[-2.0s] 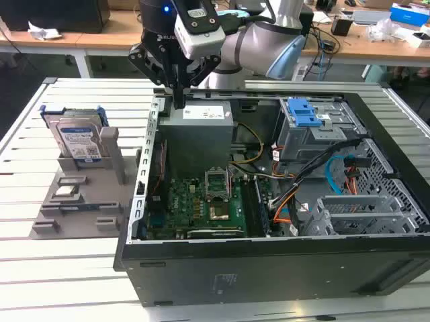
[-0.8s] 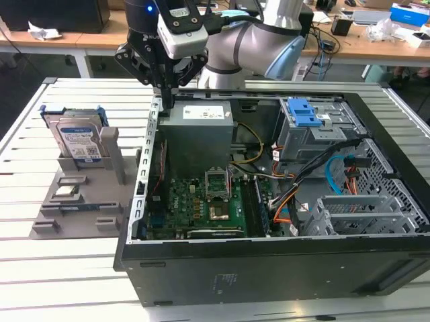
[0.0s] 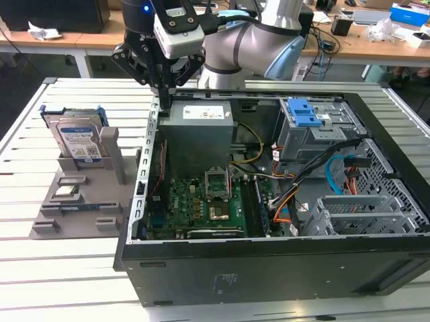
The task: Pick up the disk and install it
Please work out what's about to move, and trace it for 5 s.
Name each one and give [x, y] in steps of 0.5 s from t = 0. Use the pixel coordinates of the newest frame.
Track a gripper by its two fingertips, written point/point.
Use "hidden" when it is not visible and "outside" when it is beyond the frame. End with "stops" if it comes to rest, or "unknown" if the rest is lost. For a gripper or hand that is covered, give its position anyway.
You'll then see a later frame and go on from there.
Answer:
gripper: [167, 106]/[166, 106] [165, 106]/[164, 106] [163, 106]/[163, 106] [158, 106]/[158, 106] [155, 106]/[155, 106] [152, 106]/[152, 106] [149, 106]/[149, 106] [146, 106]/[146, 106] [145, 106]/[144, 106] [144, 106]/[143, 106] [140, 106]/[139, 106]

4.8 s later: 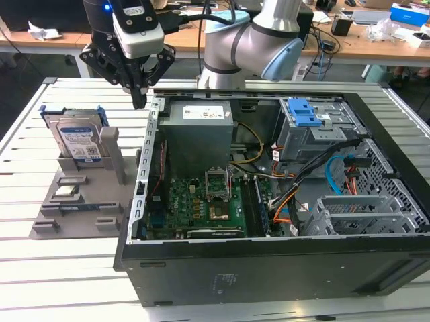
gripper: [142, 106]/[141, 106] [135, 106]/[135, 106] [130, 106]/[129, 106] [120, 106]/[120, 106] [116, 106]/[116, 106] [112, 106]/[111, 106] [107, 106]/[107, 106] [100, 106]/[100, 106] [93, 106]/[93, 106] [86, 106]/[86, 106] [79, 106]/[79, 106]

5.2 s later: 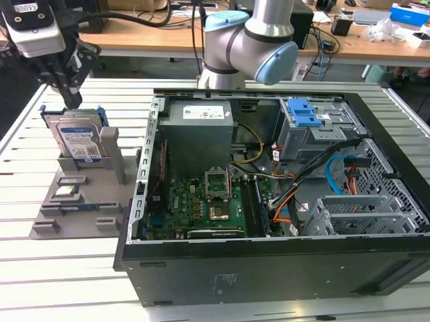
gripper: [77, 106]/[77, 106] [72, 106]/[71, 106] [66, 106]/[66, 106] [58, 106]/[58, 106] [52, 106]/[52, 106] [48, 106]/[48, 106] [43, 106]/[43, 106] [38, 106]/[37, 106] [34, 104]/[33, 104] stops

